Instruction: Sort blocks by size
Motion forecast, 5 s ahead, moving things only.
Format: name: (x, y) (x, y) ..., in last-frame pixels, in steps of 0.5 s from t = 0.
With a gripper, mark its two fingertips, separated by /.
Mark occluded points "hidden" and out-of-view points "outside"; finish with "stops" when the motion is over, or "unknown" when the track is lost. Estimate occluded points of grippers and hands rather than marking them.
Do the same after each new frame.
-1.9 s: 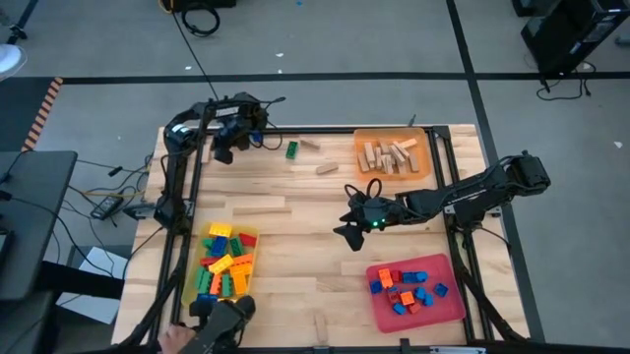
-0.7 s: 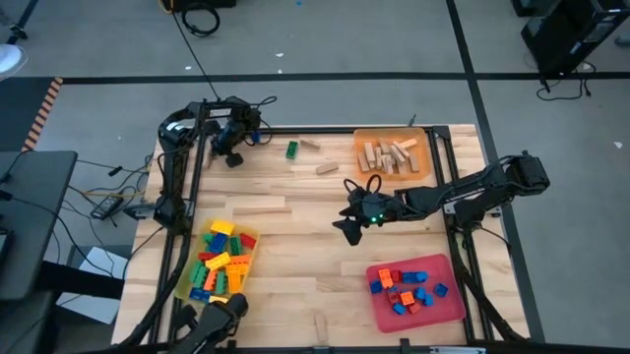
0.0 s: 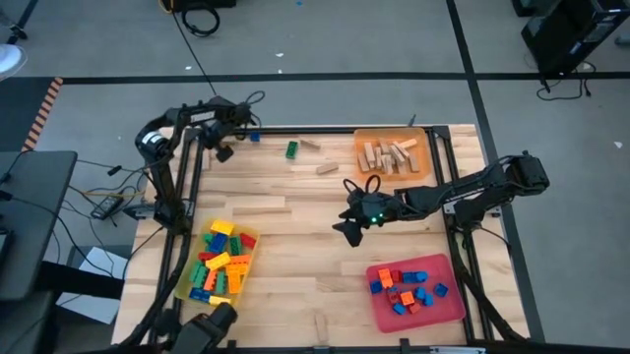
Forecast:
wooden block: (206, 159) (206, 159) (204, 167) (219, 176) (220, 177) (220, 177) hidden hidden hidden hidden (297, 167)
robot's left gripper: (203, 145)/(203, 145) (204, 151)/(204, 151) (208, 168)/(208, 168) (236, 169)/(236, 169) (226, 161)/(227, 161) (219, 160)/(228, 166) (218, 178)/(229, 181) (220, 181)/(227, 182) (221, 176)/(227, 177) (260, 167)/(264, 170) (297, 167)/(300, 173)
robot's right gripper: (333, 227)/(339, 217) (333, 227)/(339, 216) (333, 228)/(338, 217) (332, 230)/(337, 219) (331, 231)/(337, 220) (330, 232)/(335, 221) (330, 233)/(335, 222) (330, 232)/(335, 221) (342, 222)/(348, 211) (356, 202)/(365, 191) (345, 187)/(354, 176)

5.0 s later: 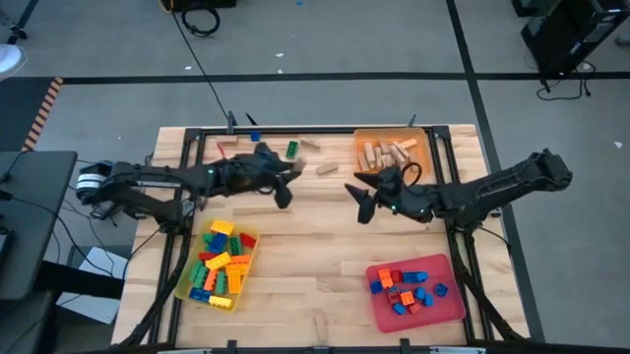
wooden block: (297, 167) (327, 159) (348, 158) (361, 150) (373, 142) hidden hidden (385, 149) stops
robot's left gripper: (297, 167)/(300, 173) (326, 155)/(329, 162) (343, 157)/(346, 164) (343, 154)/(347, 165) (322, 144)/(328, 158) (293, 142)/(301, 154) (267, 138)/(275, 150) (256, 131)/(265, 142) (251, 146)/(258, 158) (232, 160)/(237, 172) (237, 148)/(246, 158)
robot's right gripper: (345, 187)/(354, 176) (343, 168)/(355, 156) (344, 156)/(355, 147) (345, 155)/(348, 152) (364, 140)/(367, 138) (396, 145)/(400, 145) (403, 155)/(410, 154) (399, 149)/(415, 149) (372, 147)/(384, 147) (318, 172)/(325, 167) (310, 172)/(313, 161)

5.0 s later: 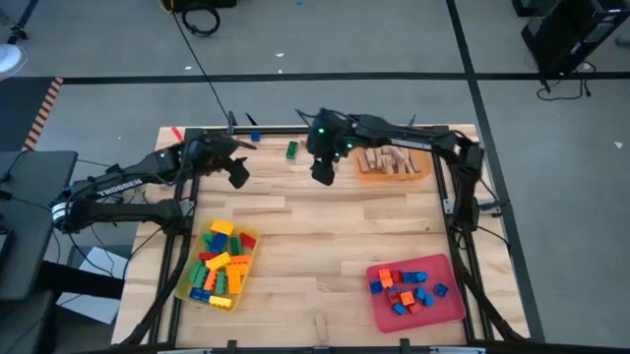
robot's left gripper: (237, 148)/(246, 158) (248, 163)/(256, 172) (250, 167)/(258, 176) (252, 166)/(260, 174) (256, 164)/(264, 173) stops
robot's right gripper: (310, 172)/(313, 161) (317, 175)/(317, 161) (326, 173)/(325, 162) (325, 173)/(324, 162) (324, 176)/(321, 166) (331, 187)/(329, 179) (328, 177)/(329, 177) (325, 164)/(325, 164) (335, 176)/(335, 176) (333, 178)/(334, 176) (335, 187)/(335, 178)

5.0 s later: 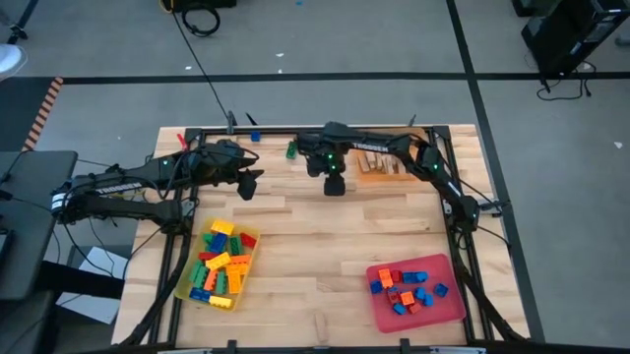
wooden block: hidden hidden hidden (324, 144) hidden hidden (373, 156) hidden (373, 156) stops
robot's left gripper: (256, 162)/(264, 172) (256, 162)/(264, 172) (256, 162)/(264, 172) (257, 161)/(264, 171) (260, 158)/(267, 167) (260, 157)/(267, 167) (262, 154)/(269, 163) (266, 147)/(272, 156) (266, 146)/(273, 155) (262, 154)/(269, 165) (260, 155)/(266, 168)
robot's right gripper: (335, 187)/(335, 178) (346, 195)/(345, 180) (344, 197)/(343, 191) (318, 171)/(319, 165) (358, 147)/(363, 143) (369, 154)/(380, 150) (368, 149)/(379, 144) (367, 163)/(377, 156) (345, 190)/(355, 182) (325, 248)/(339, 240) (328, 323)/(344, 321)

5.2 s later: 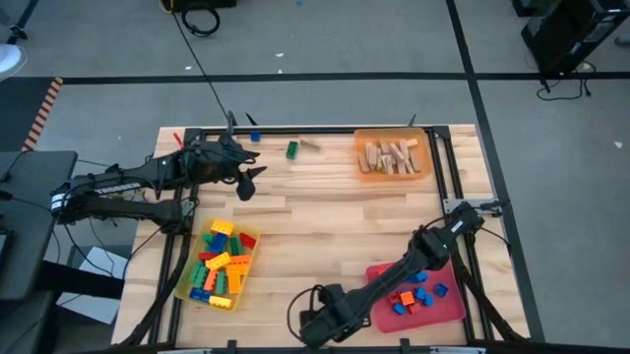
robot's left gripper: (260, 155)/(266, 168) (261, 155)/(267, 167) (261, 155)/(267, 167) (261, 154)/(267, 167) (261, 155)/(266, 168) (257, 145)/(264, 158) (259, 138)/(267, 150) (260, 136)/(268, 148) (266, 142)/(275, 153) (274, 146)/(288, 156) (278, 132)/(294, 137)
robot's right gripper: (325, 325)/(342, 324) (316, 324)/(332, 322) (323, 321)/(328, 320) (310, 279)/(314, 277) (307, 211)/(310, 208) (315, 176)/(317, 173) (365, 154)/(368, 152) (374, 150)/(381, 148) (375, 144)/(384, 141) stops

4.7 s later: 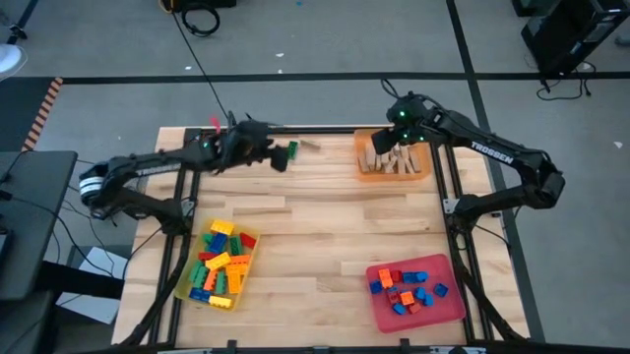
green toy brick: (291, 149) (291, 149) (291, 149) hidden hidden hidden (240, 200) hidden hidden hidden (226, 250)
robot's left gripper: (274, 142)/(288, 149) (282, 134)/(297, 140) (285, 150)/(299, 154) (286, 152)/(297, 155) (285, 143)/(291, 147) (255, 160)/(262, 164) (235, 213)/(242, 216) (220, 235)/(233, 242) (224, 246)/(241, 256) (234, 250)/(251, 260) (250, 233)/(268, 236)
robot's right gripper: (379, 138)/(388, 135) (375, 144)/(384, 140) (371, 149)/(380, 144) (371, 149)/(380, 144) (371, 150)/(380, 145) (382, 167)/(392, 161) (391, 167)/(401, 162) (388, 170)/(398, 165) (387, 174)/(397, 169) (379, 190)/(384, 182) (390, 206)/(390, 195)

